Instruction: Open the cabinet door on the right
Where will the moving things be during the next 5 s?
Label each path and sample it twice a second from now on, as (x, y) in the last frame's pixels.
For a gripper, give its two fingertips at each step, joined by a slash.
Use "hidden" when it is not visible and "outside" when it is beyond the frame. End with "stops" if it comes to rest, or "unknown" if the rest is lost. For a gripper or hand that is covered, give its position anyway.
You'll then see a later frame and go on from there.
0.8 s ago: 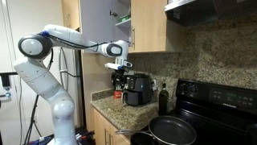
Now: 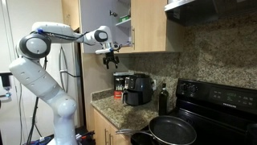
gripper: (117, 68)/(109, 69) (117, 59)/(110, 58) (118, 55)/(112, 54) (125, 45)/(119, 44) (131, 41)/(125, 40) (133, 40)/(127, 39) (135, 42)/(130, 41) (135, 42)/(132, 41) (134, 42)/(133, 41) stops

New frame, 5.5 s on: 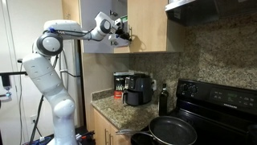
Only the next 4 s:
light wooden cabinet door: (147, 25) (147, 25) (145, 25) (144, 25) (142, 25) (140, 25) stops
gripper: (131, 40)/(130, 40) (131, 40)/(130, 40) (127, 39)/(127, 39) (126, 39)/(125, 39) (124, 38)/(124, 38) (122, 37)/(121, 37) (120, 35)/(120, 36) (117, 29)/(117, 30) (117, 26)/(117, 27)

